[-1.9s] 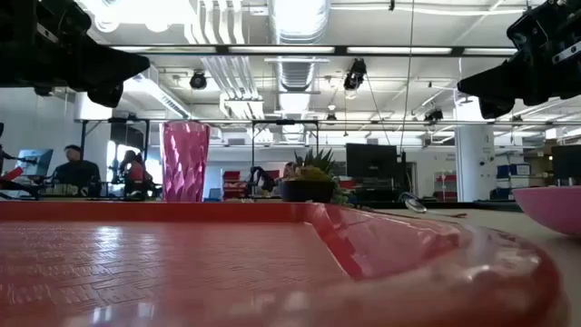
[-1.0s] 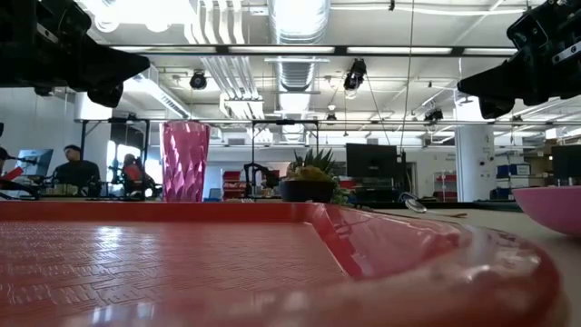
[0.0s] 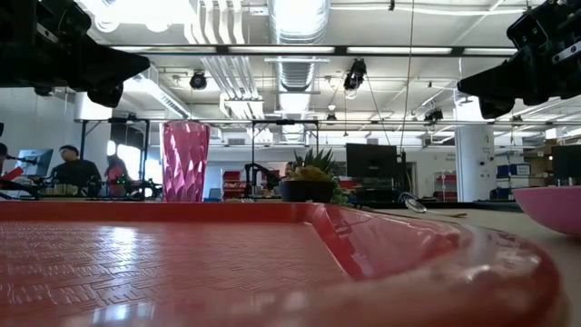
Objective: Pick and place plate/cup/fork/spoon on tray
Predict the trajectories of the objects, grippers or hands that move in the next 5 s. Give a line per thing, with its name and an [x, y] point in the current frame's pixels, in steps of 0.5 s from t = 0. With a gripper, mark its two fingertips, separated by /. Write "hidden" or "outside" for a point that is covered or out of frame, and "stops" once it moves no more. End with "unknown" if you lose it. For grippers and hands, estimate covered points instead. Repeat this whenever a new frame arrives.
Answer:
robot's left gripper: [147, 64]/[147, 64] [147, 64]/[147, 64] [147, 64]/[147, 64] [147, 64]/[147, 64] outside outside outside outside outside stops
robot's right gripper: [463, 131]/[463, 131] [461, 129]/[461, 129] [452, 80]/[452, 80] [452, 80]/[452, 80] [452, 78]/[452, 78] outside outside outside [462, 54]/[464, 65] [536, 92]/[541, 101] [550, 151]/[557, 164]

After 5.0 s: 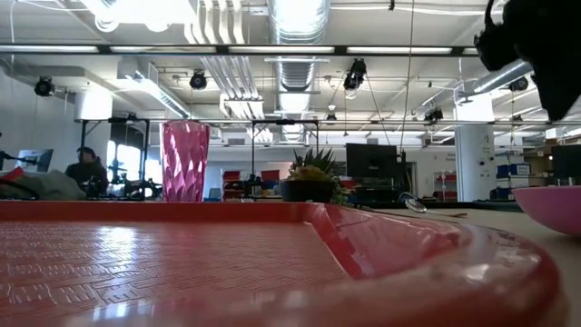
pink plate: [557, 209] [557, 209] [557, 209] [559, 183] [564, 207] [564, 207] [564, 207] [544, 213] [485, 195] [421, 93] [355, 36]
robot's right gripper: [550, 151]/[557, 164] outside outside outside [569, 231]/[560, 238] outside/[578, 257] outside/[577, 277] outside [486, 236]/[486, 236] [403, 108]/[403, 108] [304, 96]/[304, 96]

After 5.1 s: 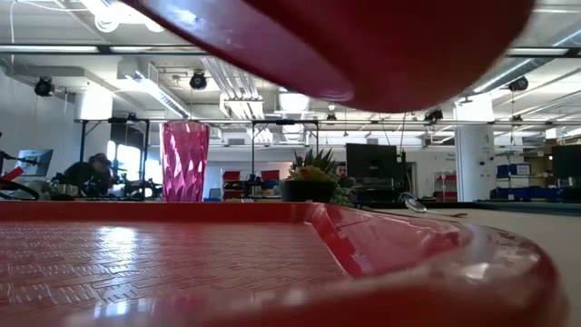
pink plate: [340, 36] [191, 47] [168, 141] [150, 209] [150, 216] [150, 213] [150, 213] [176, 210] [242, 203] [273, 200] [258, 200]
red tray: [259, 263] [259, 263] [259, 263] [259, 263] [259, 263] [259, 263] [260, 263] [267, 262] [282, 259] [289, 258] [289, 258]
robot's right gripper: [276, 98]/[276, 98] [174, 102]/[174, 102] [175, 177]/[175, 177] [176, 188]/[176, 188] [167, 181]/[167, 182] [168, 169]/[170, 176] [255, 214]/[255, 214] [310, 274]/[310, 274] [371, 263]/[371, 263] [358, 201]/[358, 201] [391, 242]/[391, 242]

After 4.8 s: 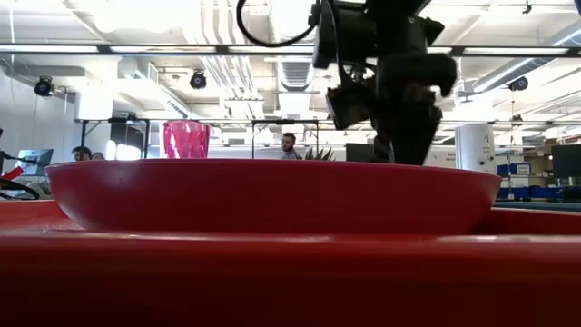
pink plate: [273, 200] [236, 200] [346, 200] [377, 200] [386, 200] [386, 200] [386, 200] [386, 200] [386, 200] [387, 200] [437, 204]
robot's left gripper: outside outside outside outside outside [180, 6]/outside outside outside stops
robot's right gripper: [389, 235]/[389, 235] [377, 249]/[377, 249] [445, 276]/[445, 276] [470, 254]/[470, 254] [362, 97]/[362, 97] outside [424, 58]/[424, 58] outside outside outside outside

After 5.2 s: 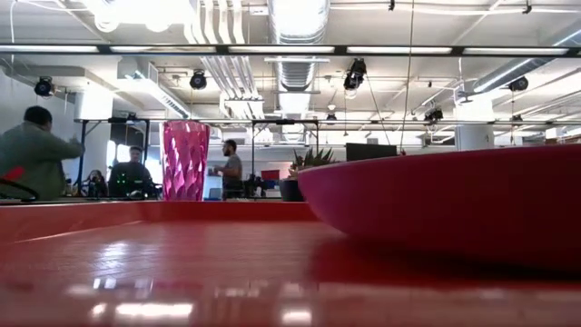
pink plate: [468, 207] [436, 205] [436, 205] [423, 184] [392, 131] [364, 188] [359, 205] [382, 205] [412, 205] [418, 205] [418, 205]
robot's right gripper: outside [565, 123]/[565, 123] [433, 162]/[433, 162] [504, 228]/[504, 228] [507, 258]/[507, 258] [453, 192]/[453, 192] [443, 260]/[443, 260] [545, 286]/[545, 286] outside [410, 153]/[410, 153] [352, 139]/[352, 139]

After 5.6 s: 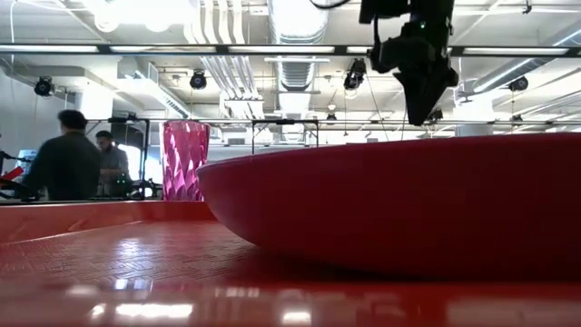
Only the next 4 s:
metal spoon with red handle: hidden hidden hidden hidden hidden hidden hidden [396, 156] [366, 98]
robot's right gripper: [405, 157]/[409, 158] [419, 195]/[427, 195] [422, 223]/[431, 223] [410, 230]/[420, 231] [406, 234]/[416, 235] [410, 245]/[418, 246] [415, 245]/[415, 245] [391, 188]/[391, 188] [363, 115]/[363, 115]

